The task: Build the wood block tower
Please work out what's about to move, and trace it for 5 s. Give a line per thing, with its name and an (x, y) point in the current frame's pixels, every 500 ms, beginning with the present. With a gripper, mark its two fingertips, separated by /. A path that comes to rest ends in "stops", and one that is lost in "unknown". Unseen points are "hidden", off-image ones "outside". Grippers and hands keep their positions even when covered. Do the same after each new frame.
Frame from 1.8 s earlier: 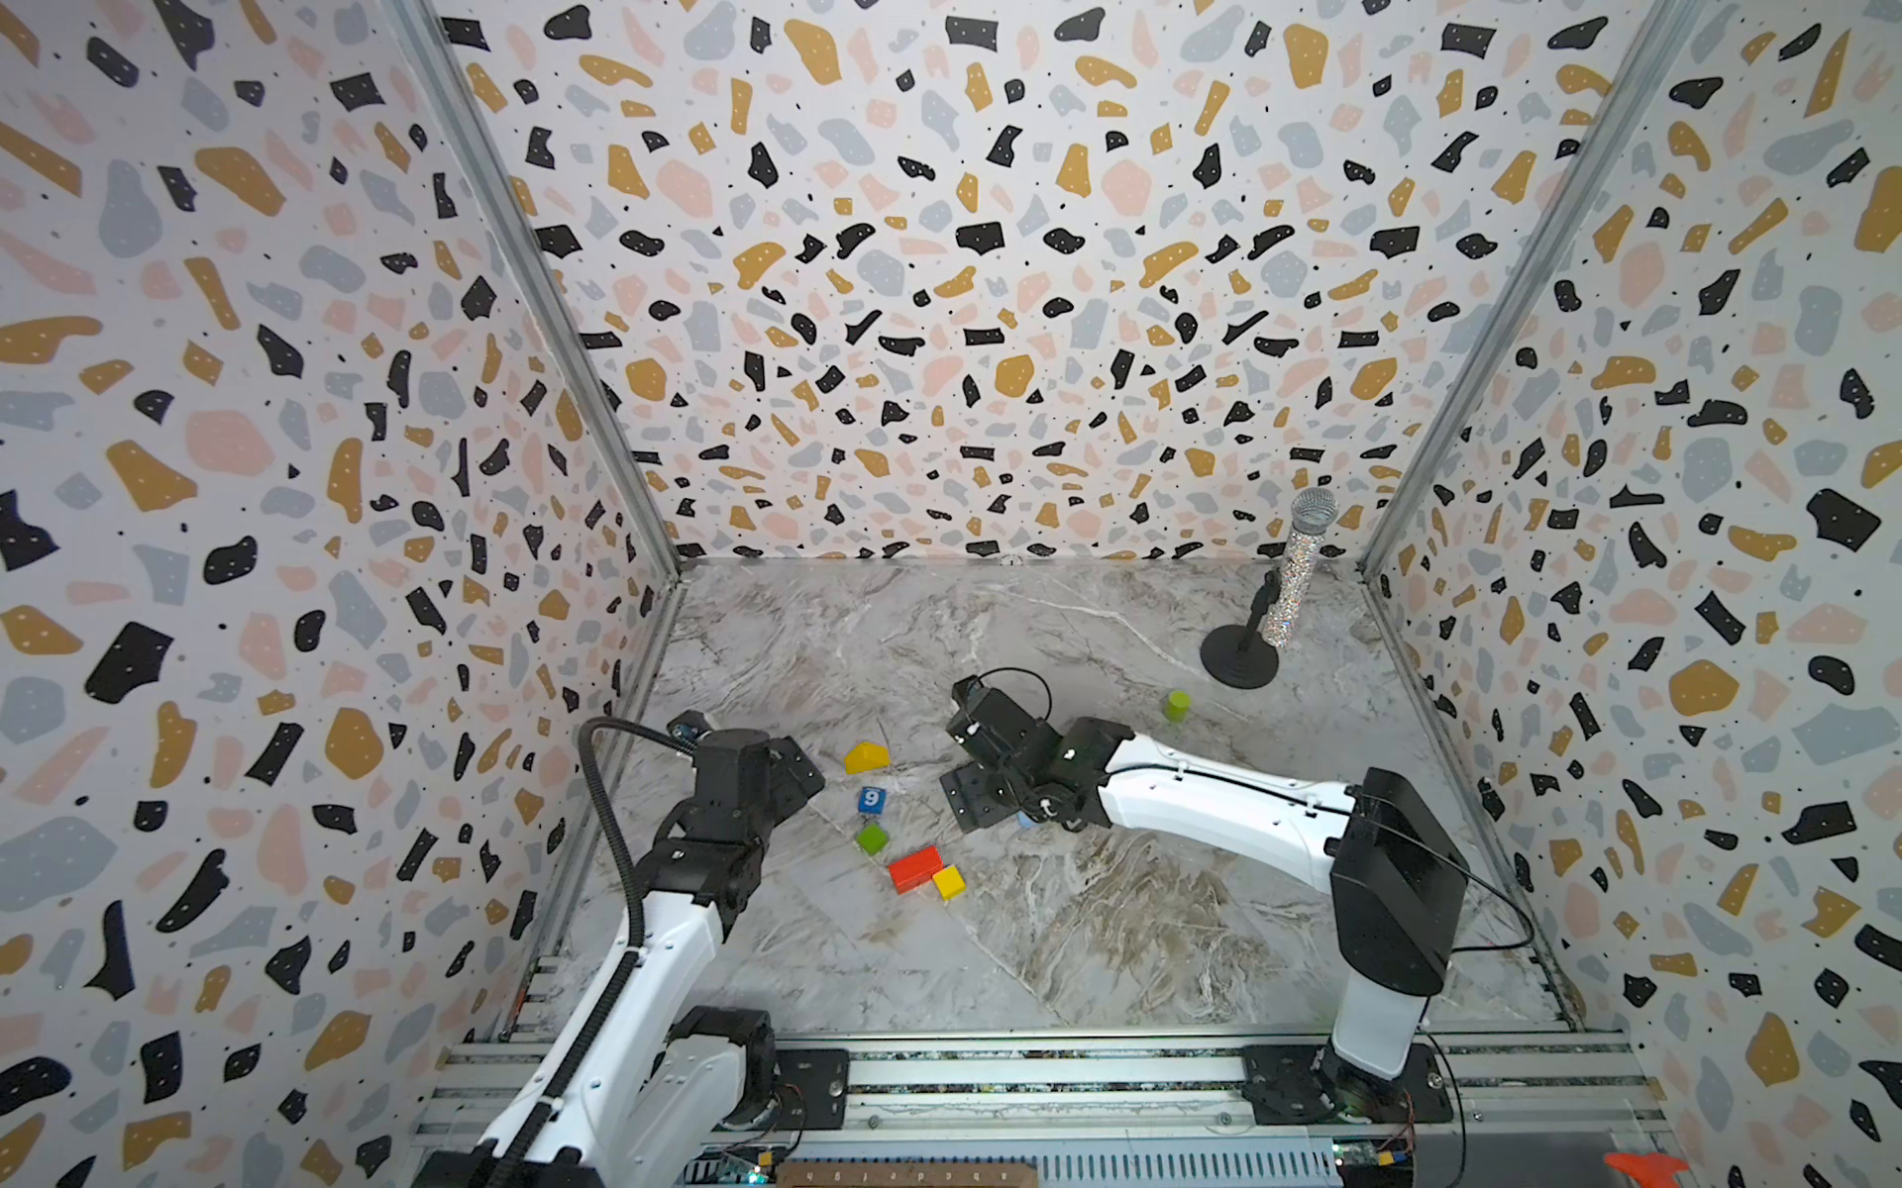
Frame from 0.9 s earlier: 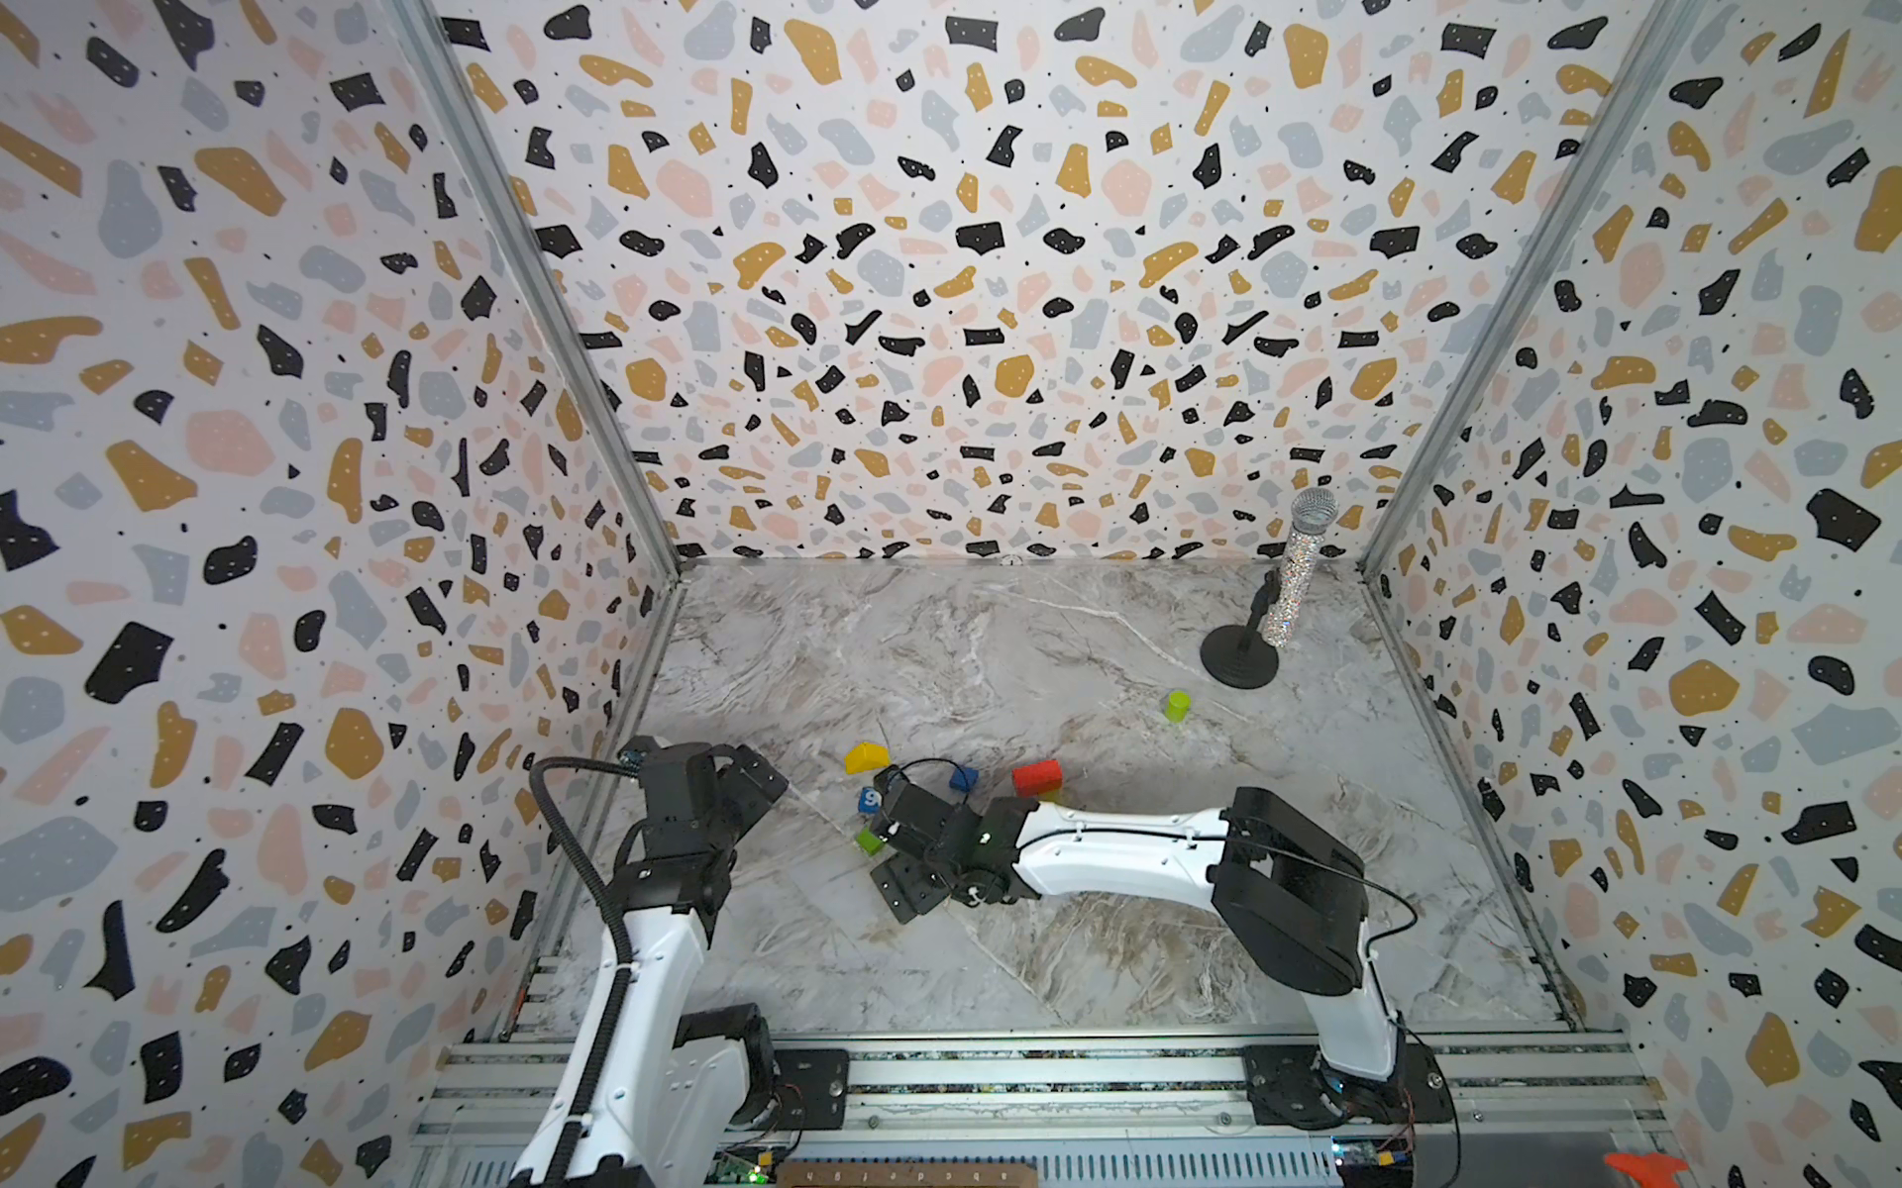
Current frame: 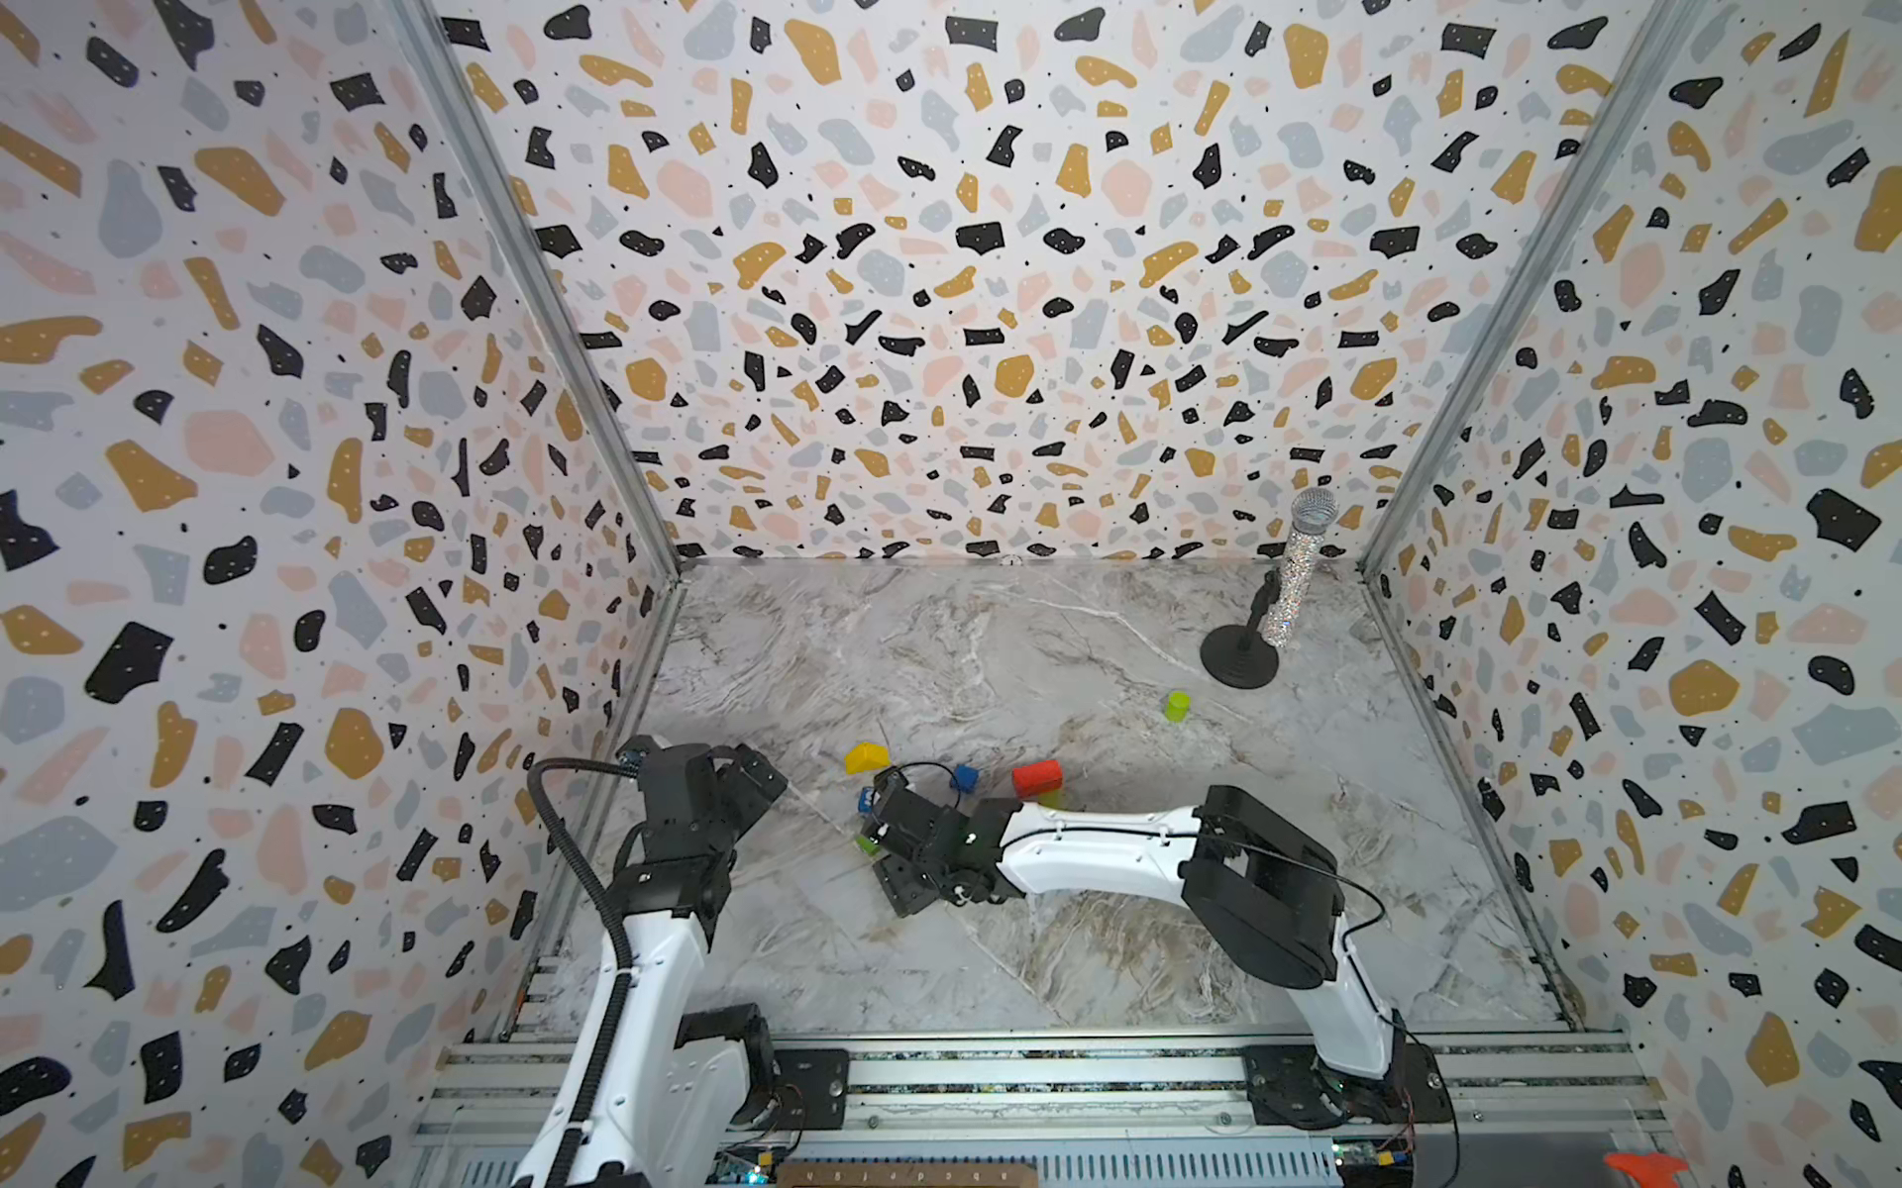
robot's left gripper: (702, 811)/(758, 755) (703, 810)/(760, 755) (714, 791)/(773, 741) (758, 775)/(819, 732) (804, 775)/(868, 736) (825, 776)/(889, 740) stops
robot's right gripper: (889, 881)/(936, 851) (892, 879)/(934, 852) (900, 840)/(945, 815) (965, 780)/(1012, 762) (1034, 784)/(1081, 772) (1036, 793)/(1081, 781) (1027, 804)/(1071, 791) stops

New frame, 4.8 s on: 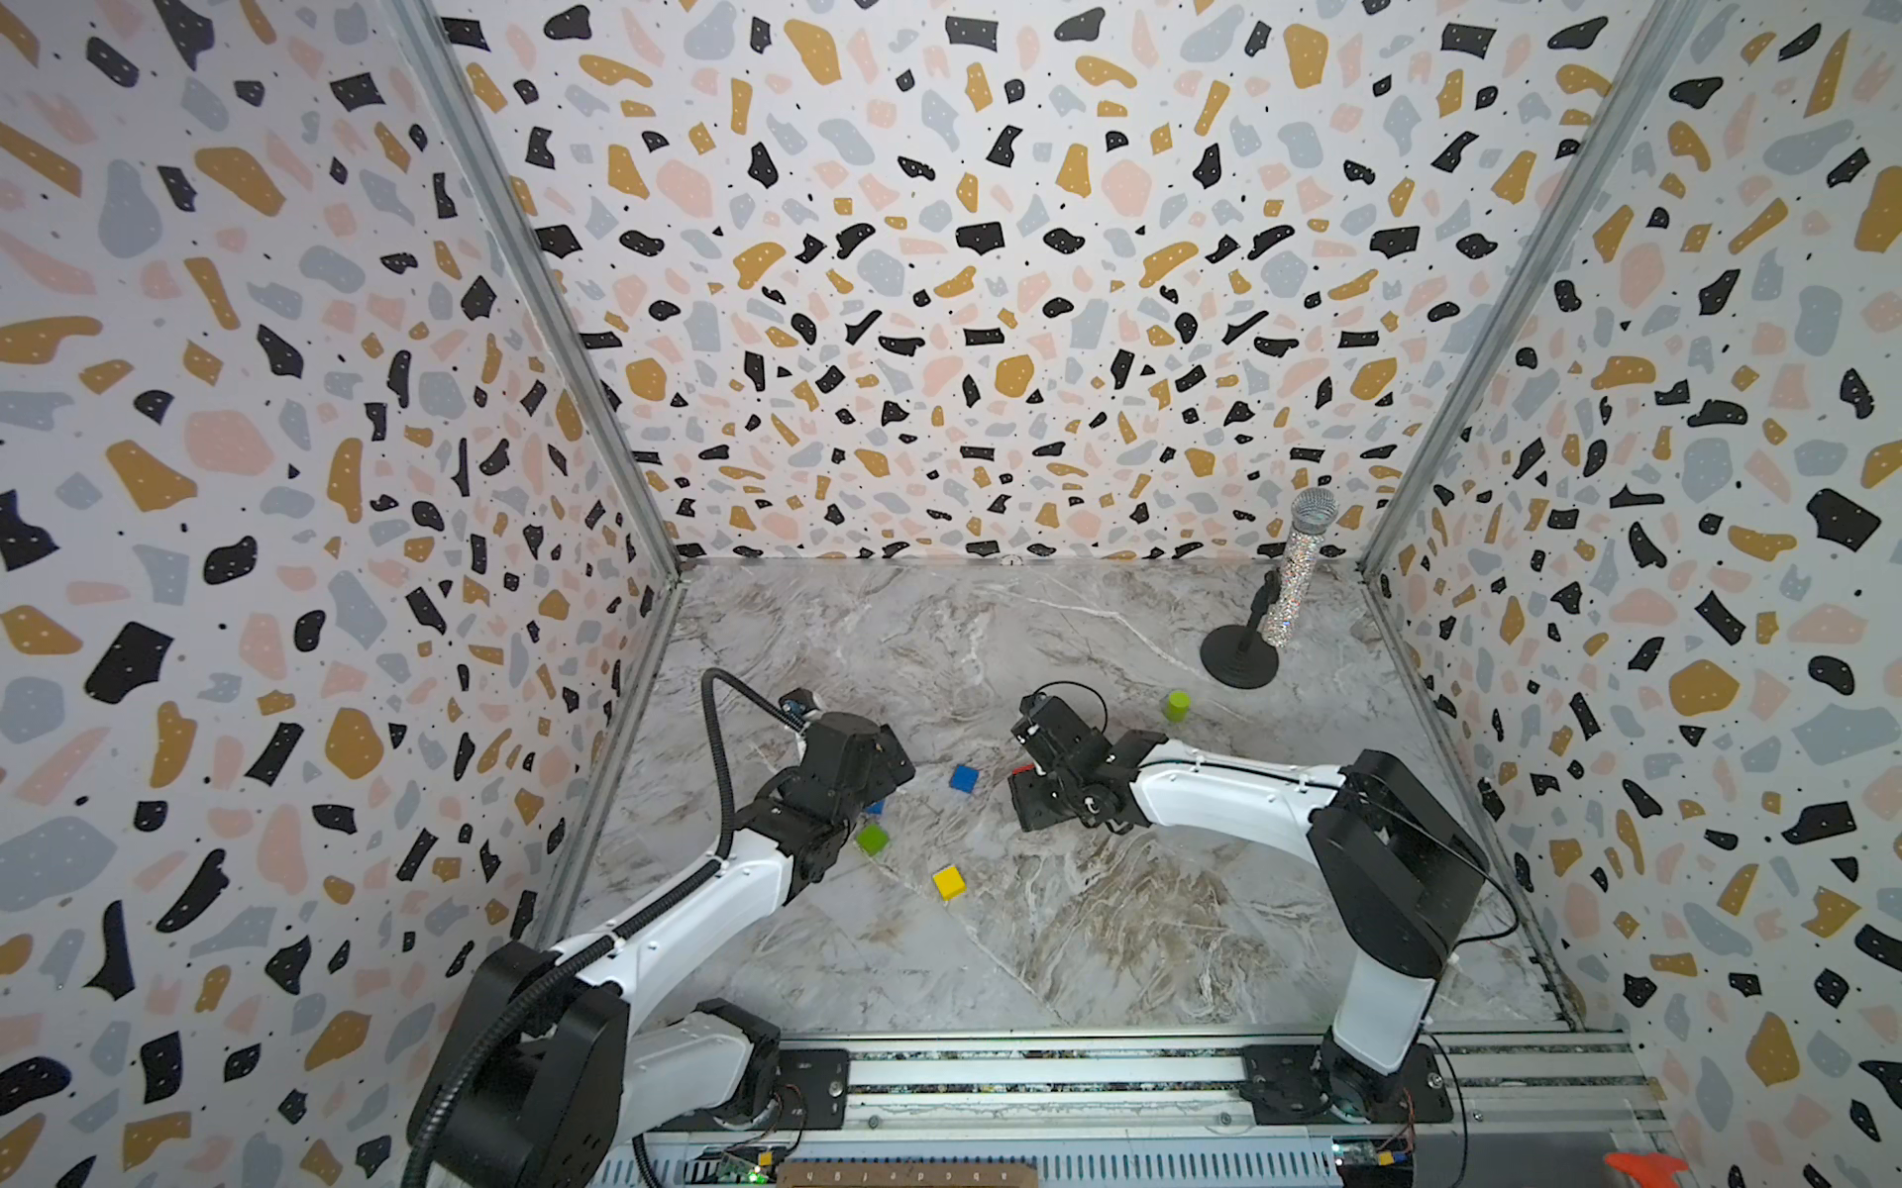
robot's left gripper: (829, 772)/(893, 738) (828, 771)/(893, 738) (826, 767)/(893, 737) (817, 763)/(885, 736) (812, 767)/(886, 743) (821, 761)/(892, 737) (791, 786)/(860, 752) (789, 807)/(855, 772) stops
robot's right gripper: (1017, 800)/(1060, 787) (1015, 801)/(1062, 787) (1015, 793)/(1063, 779) (1024, 765)/(1072, 748) (1056, 717)/(1103, 703) (1063, 714)/(1107, 701) (1002, 758)/(1036, 724) (979, 774)/(1004, 742) (958, 788)/(980, 757) stops

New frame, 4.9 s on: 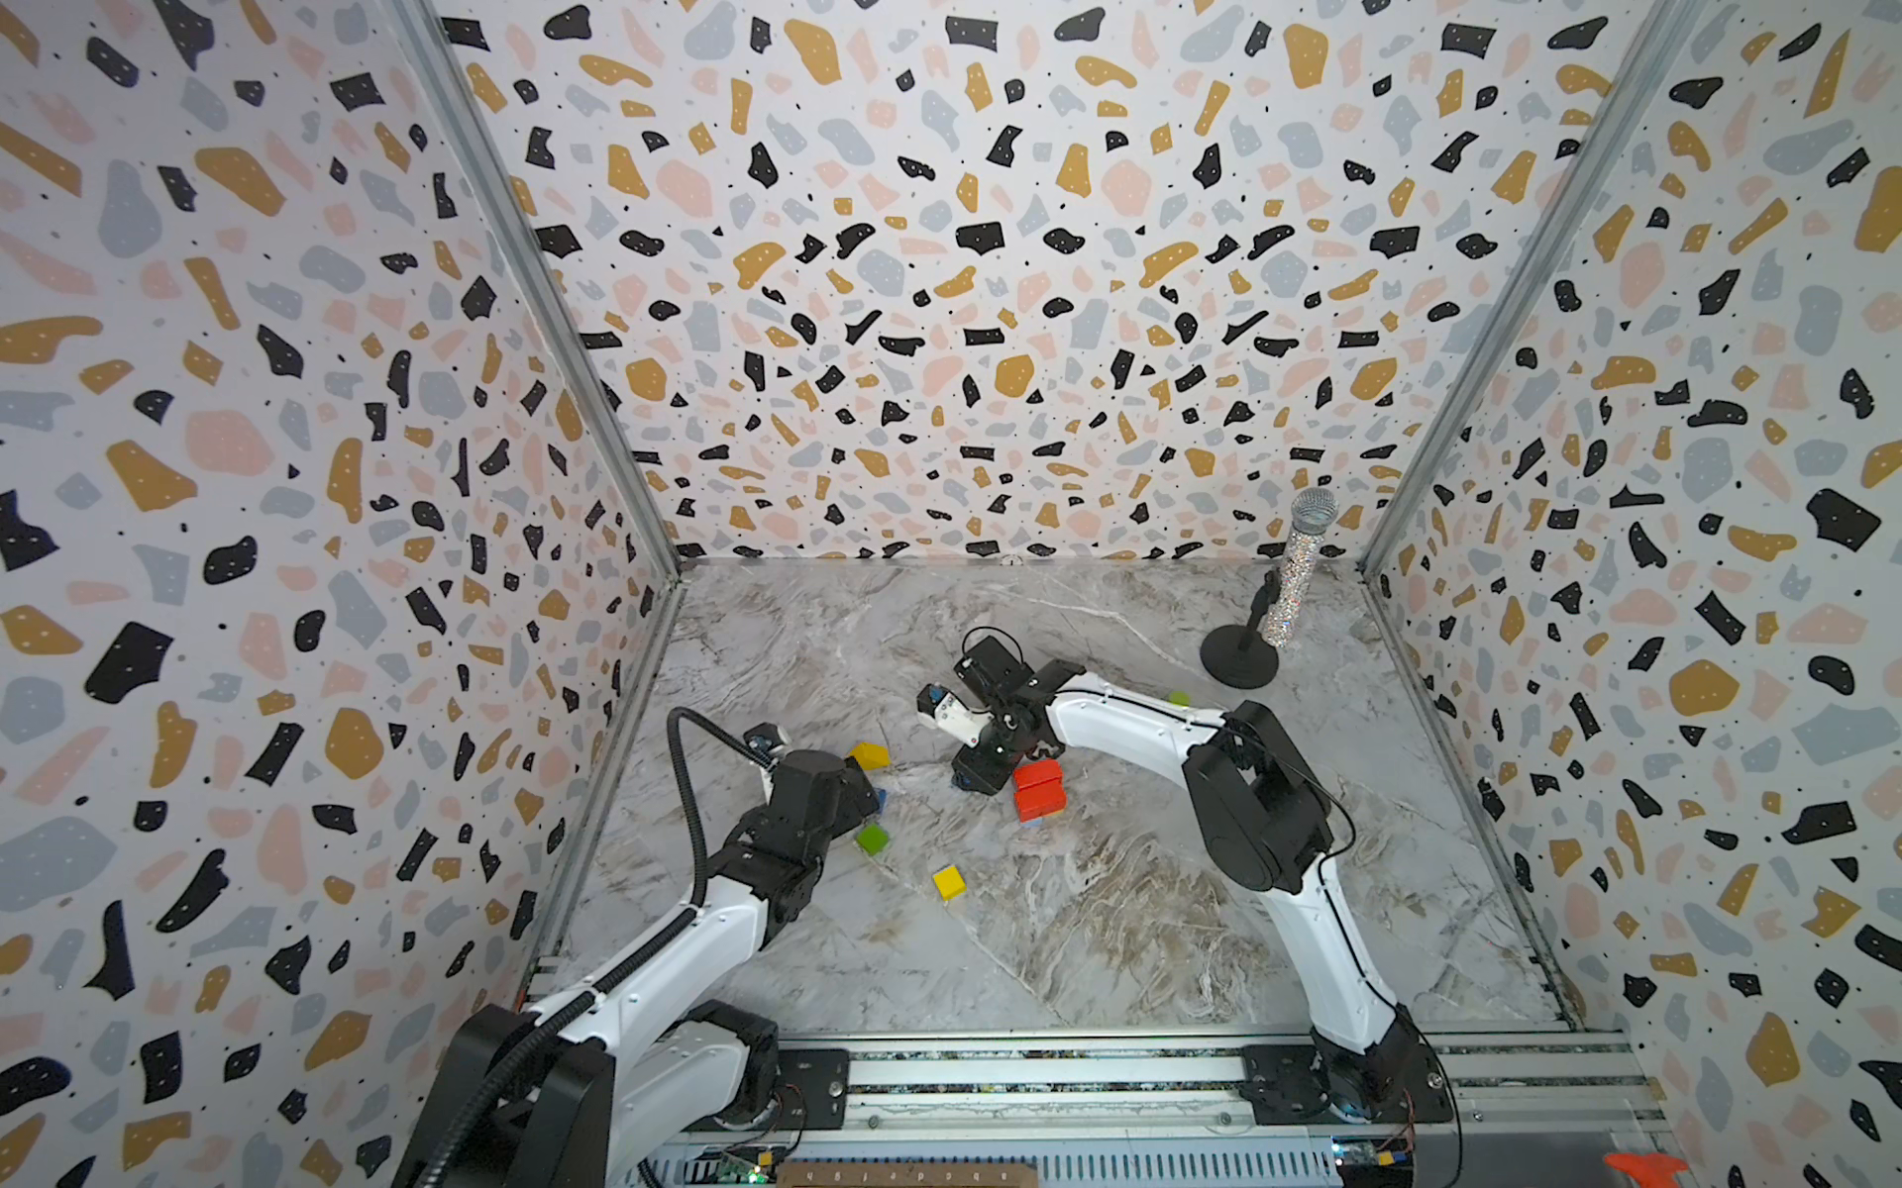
robot's left gripper: (787, 802)/(853, 766) (792, 799)/(858, 765) (808, 765)/(876, 736) (871, 760)/(942, 746) (889, 768)/(960, 760) (883, 777)/(954, 769) (876, 785)/(948, 777) (872, 784)/(943, 776) (871, 784)/(943, 776) (869, 785)/(941, 777) (856, 789)/(930, 776)
robot's right gripper: (957, 788)/(973, 766) (959, 785)/(970, 769) (963, 748)/(978, 734) (1030, 734)/(1051, 727) (1046, 772)/(1068, 767) (1037, 787)/(1058, 781) (1035, 789)/(1057, 783) (1029, 784)/(1050, 778) (1026, 787)/(1048, 781) (1021, 783)/(1049, 775) (1015, 760)/(1058, 746)

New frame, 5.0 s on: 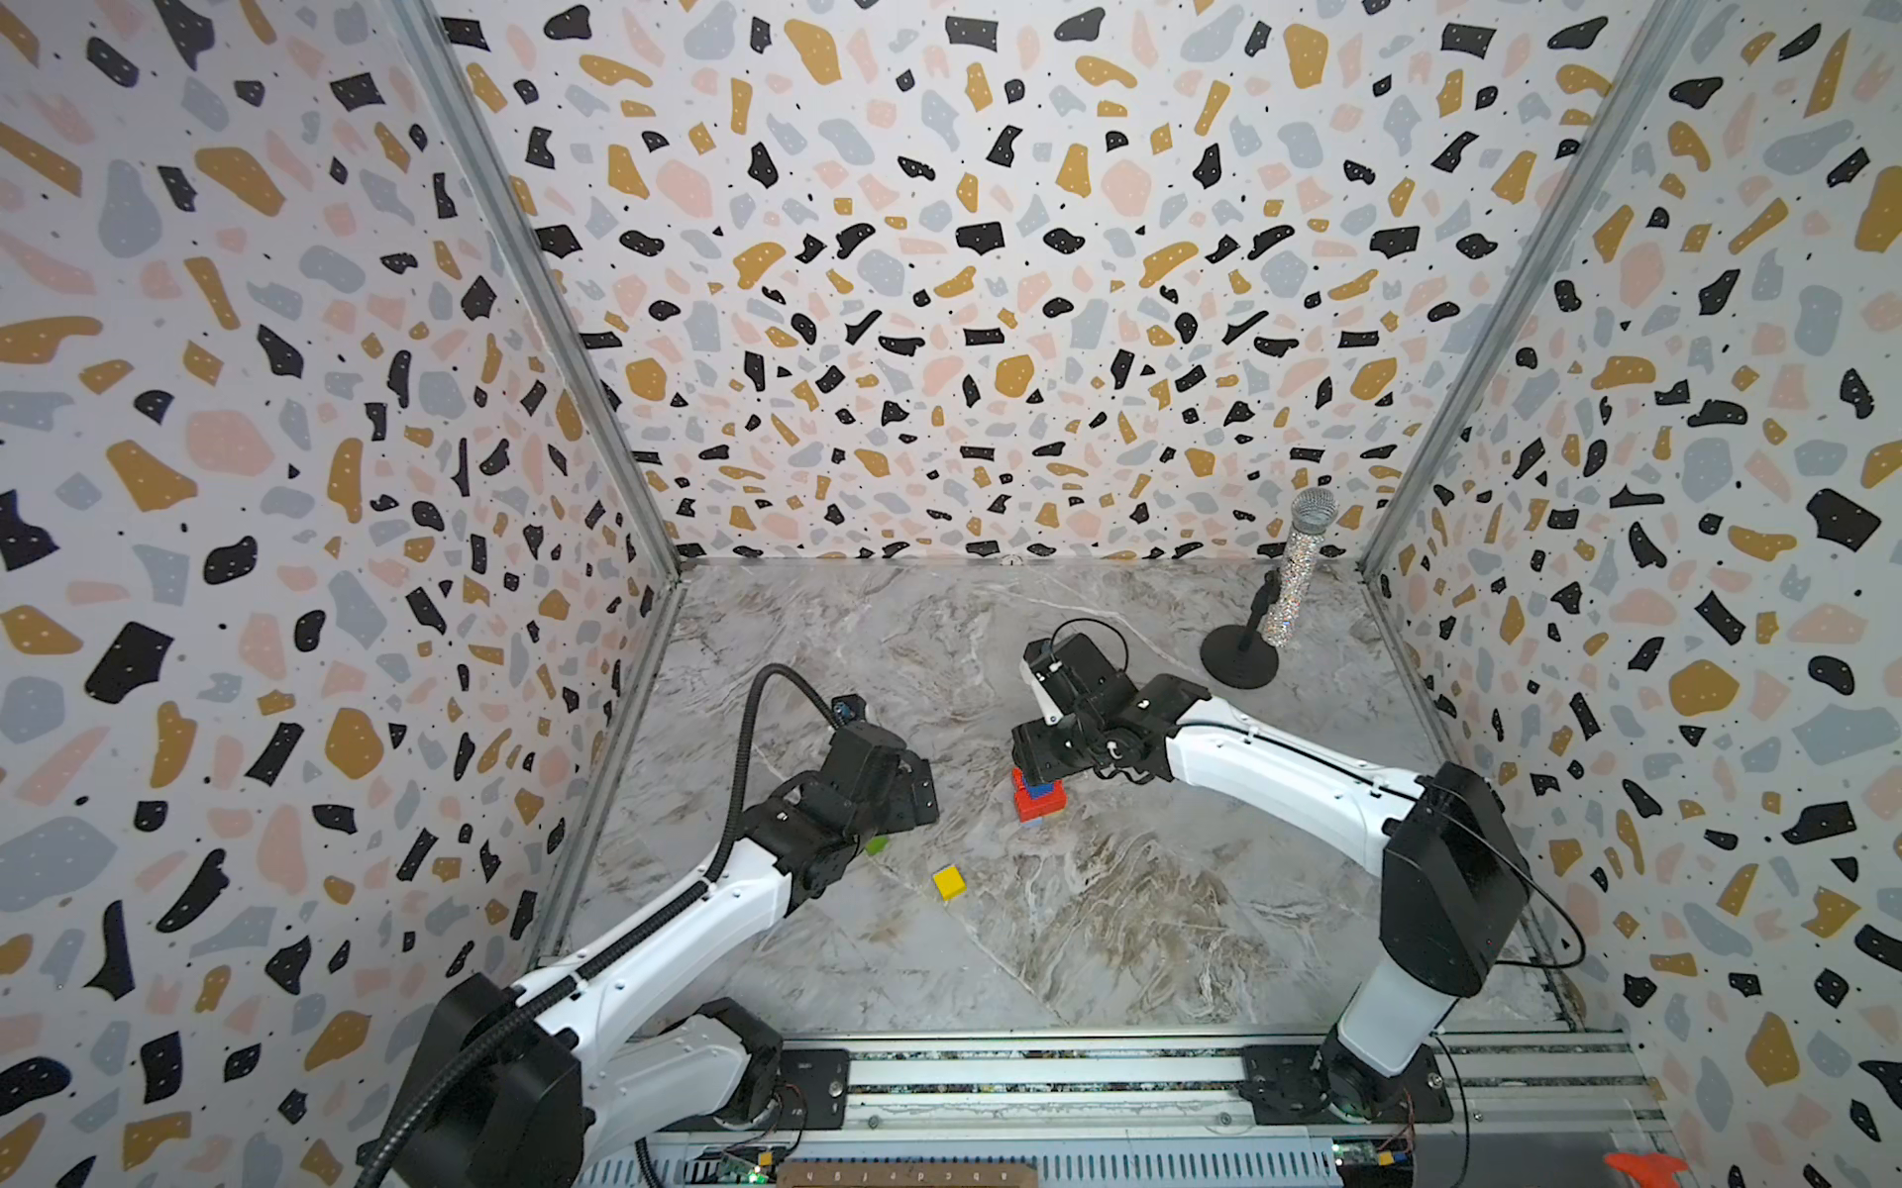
robot's left gripper: (855, 789)/(929, 776) (846, 789)/(920, 773) (840, 795)/(913, 778) (840, 795)/(913, 778) (841, 794)/(913, 777) (841, 795)/(914, 778) (820, 788)/(894, 768) stops
robot's right gripper: (1014, 758)/(1060, 743) (1010, 778)/(1066, 757) (1007, 803)/(1064, 780) (1008, 803)/(1061, 781) (1013, 802)/(1061, 782) (1012, 802)/(1064, 781) (1009, 789)/(1074, 763) (1056, 753)/(1123, 732) (1065, 783)/(1123, 760) (1059, 793)/(1112, 766) (1056, 794)/(1108, 767)

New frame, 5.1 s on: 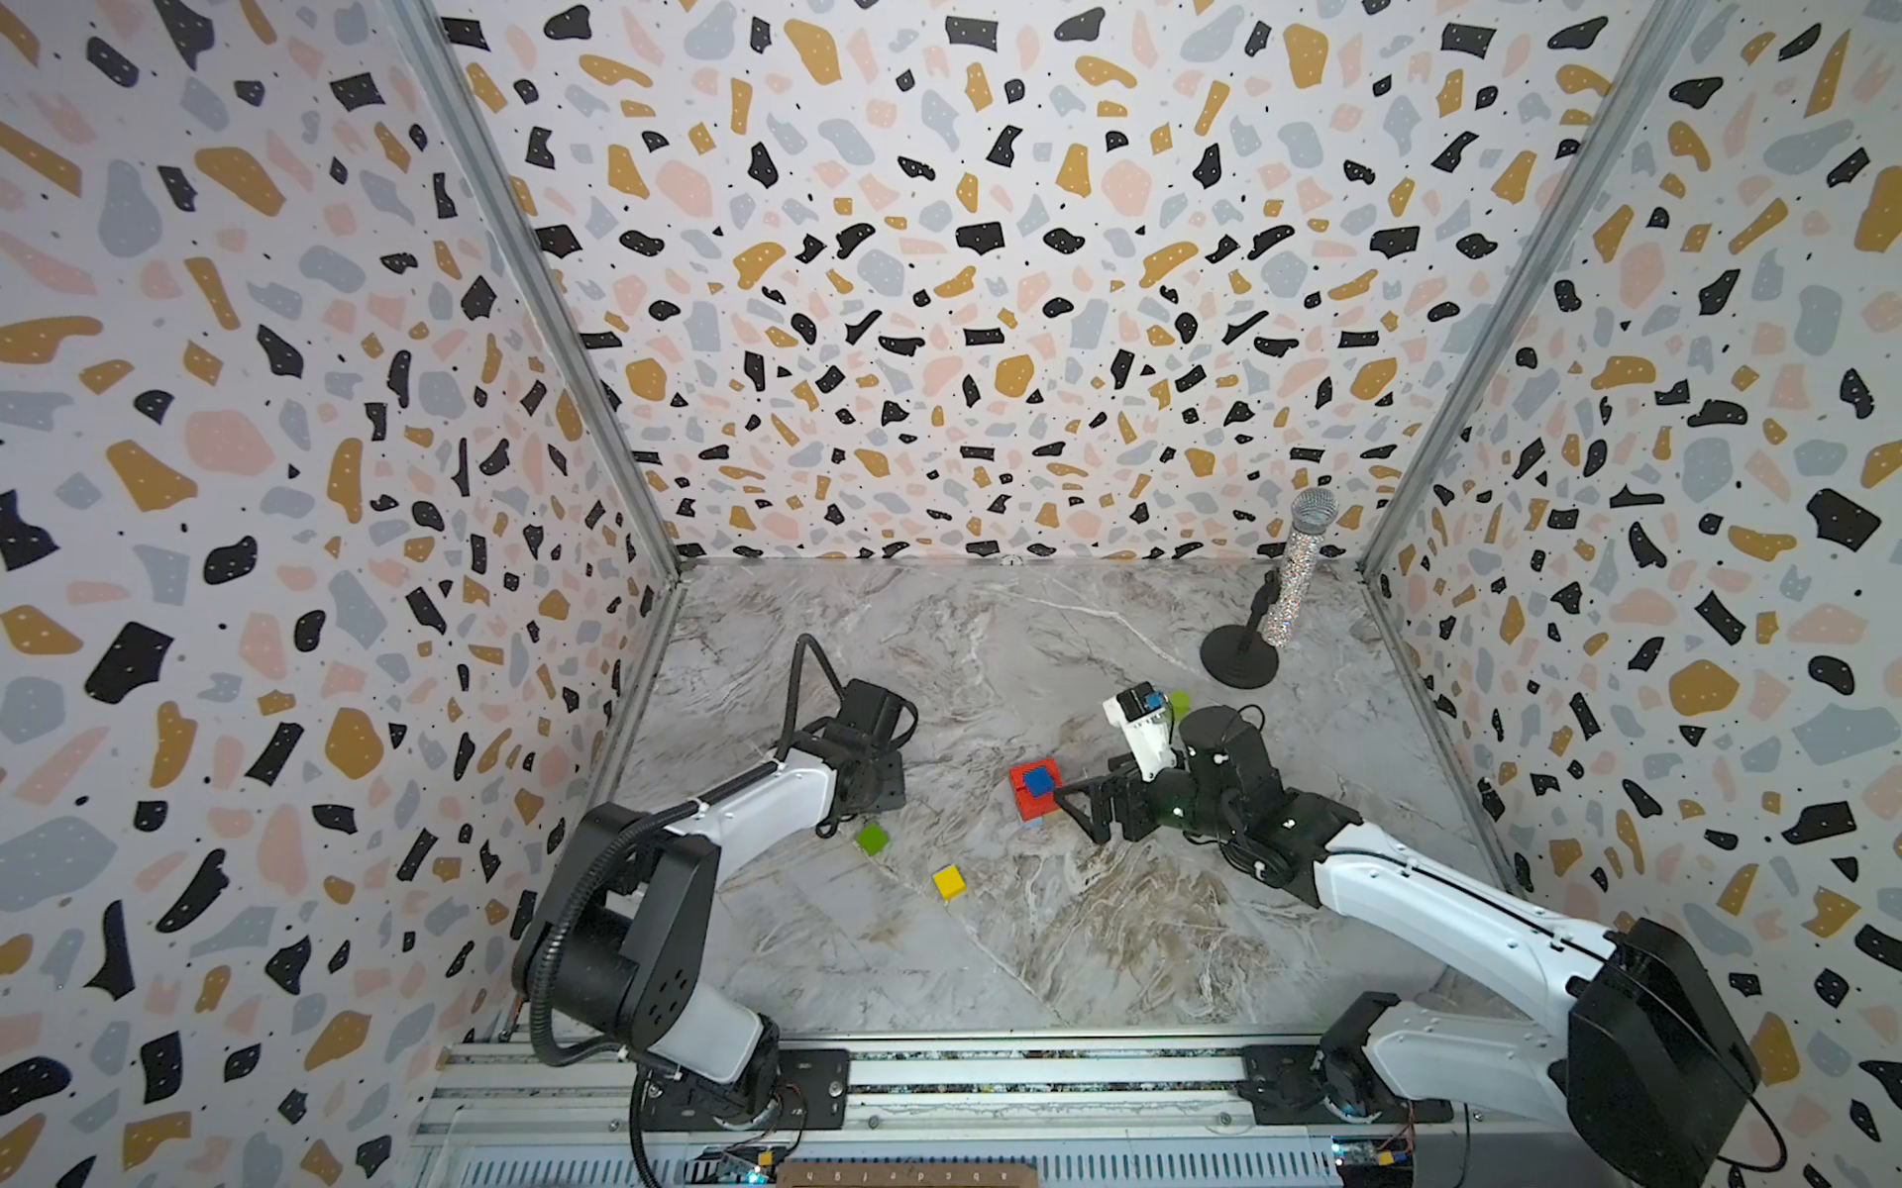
robot's left gripper: (854, 787)/(888, 783) (855, 789)/(887, 785) (857, 792)/(886, 788) (861, 792)/(884, 789) (864, 789)/(881, 786) (902, 752)/(920, 751) (969, 739)/(987, 742) (1022, 749)/(1038, 758) (1043, 753)/(1056, 766) (1045, 771)/(1056, 785) (1037, 767)/(1048, 780)
robot's right gripper: (1056, 794)/(1108, 767) (1058, 793)/(1109, 766) (1058, 792)/(1110, 766) (1059, 793)/(1112, 767) (1065, 793)/(1117, 769) (1082, 775)/(1132, 762) (1105, 770)/(1152, 772) (1115, 778)/(1160, 783) stops

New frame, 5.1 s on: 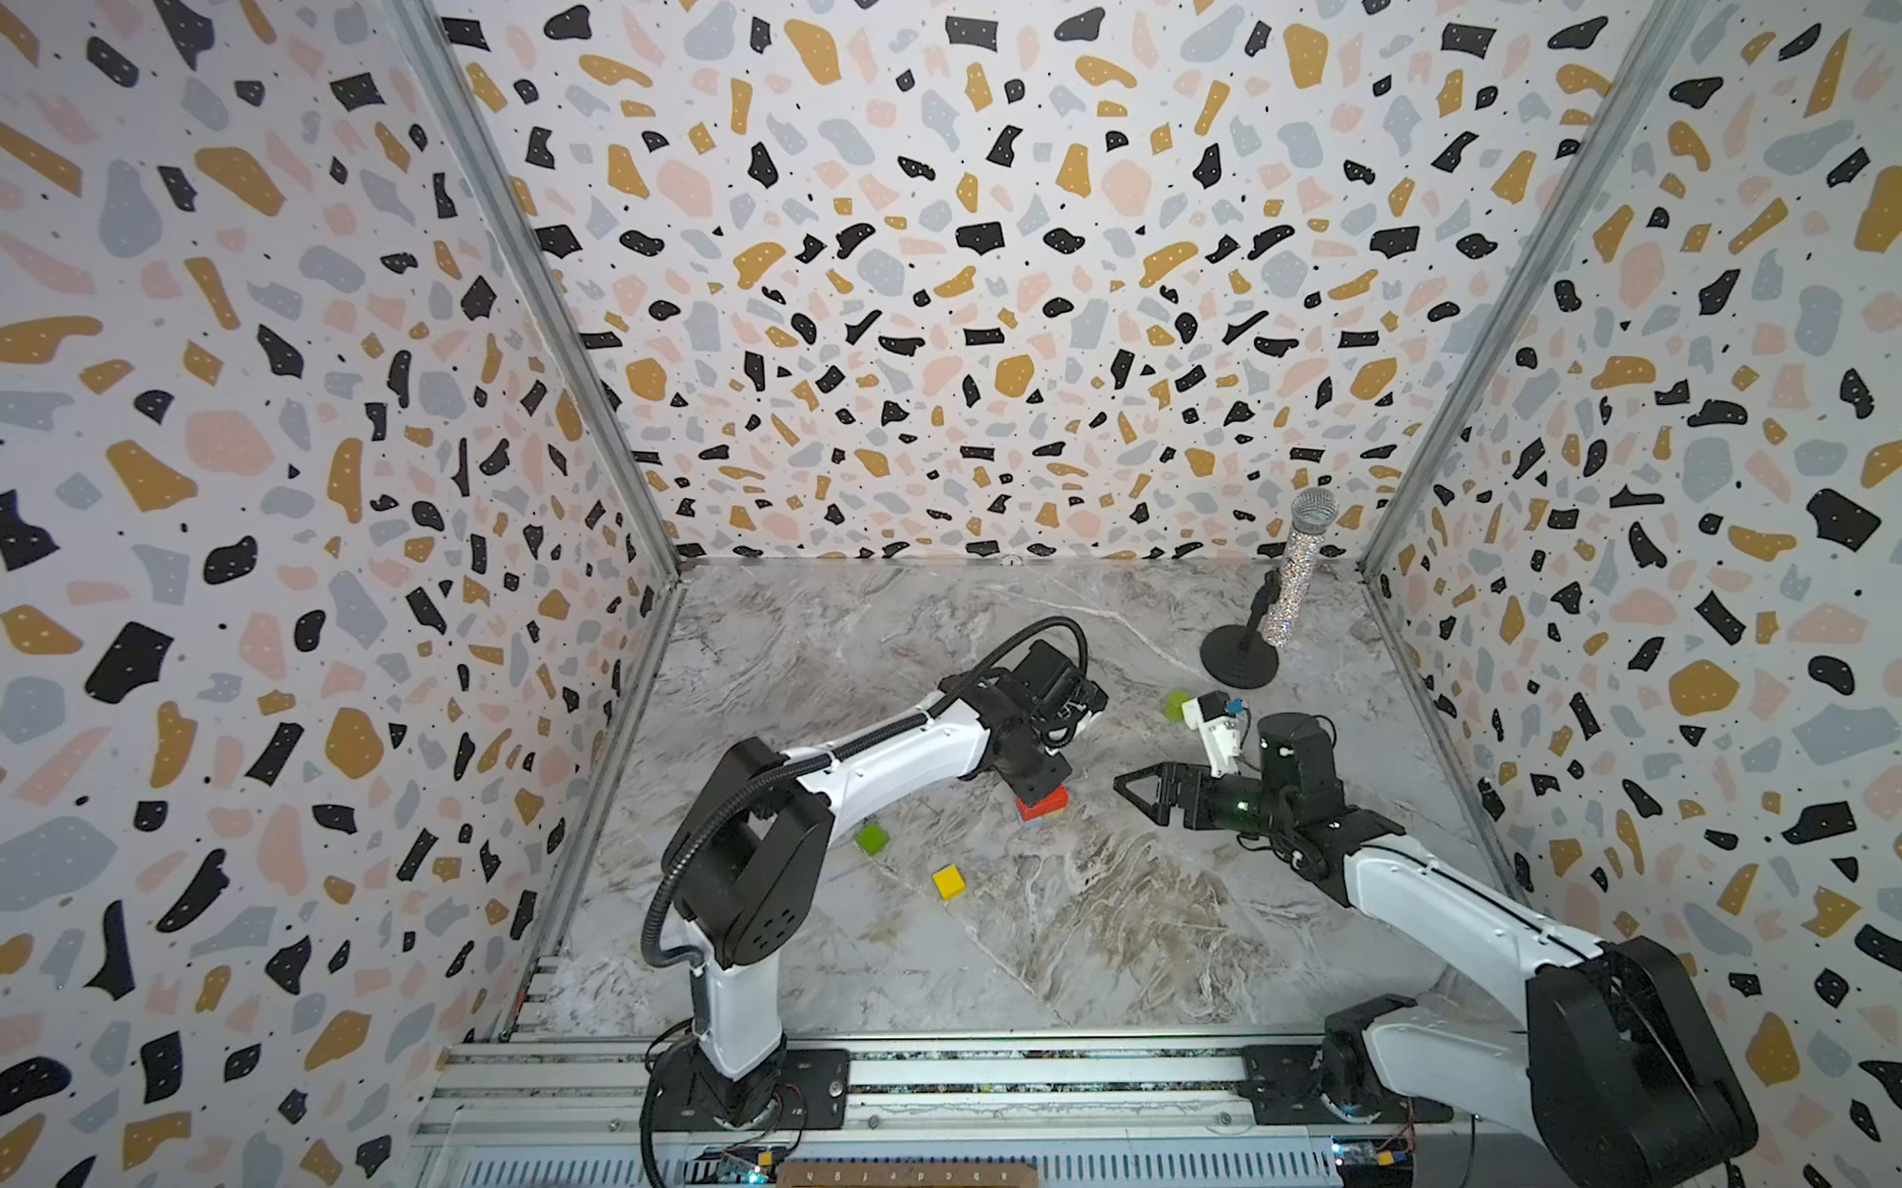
robot's left gripper: (1037, 766)/(1048, 779) (1041, 766)/(1053, 779) (1043, 768)/(1055, 781) (1041, 764)/(1057, 783) (1024, 739)/(1061, 780) (937, 700)/(1008, 731) (822, 769)/(902, 756) (777, 815)/(850, 784) stops
robot's right gripper: (1117, 783)/(1158, 786) (1116, 784)/(1158, 788) (1116, 786)/(1157, 789) (1116, 787)/(1157, 791) (1117, 789)/(1156, 793) (1092, 814)/(1135, 805) (1018, 881)/(1063, 850) (954, 899)/(1002, 860) (928, 894)/(968, 862) (933, 898)/(965, 872) (934, 890)/(953, 875)

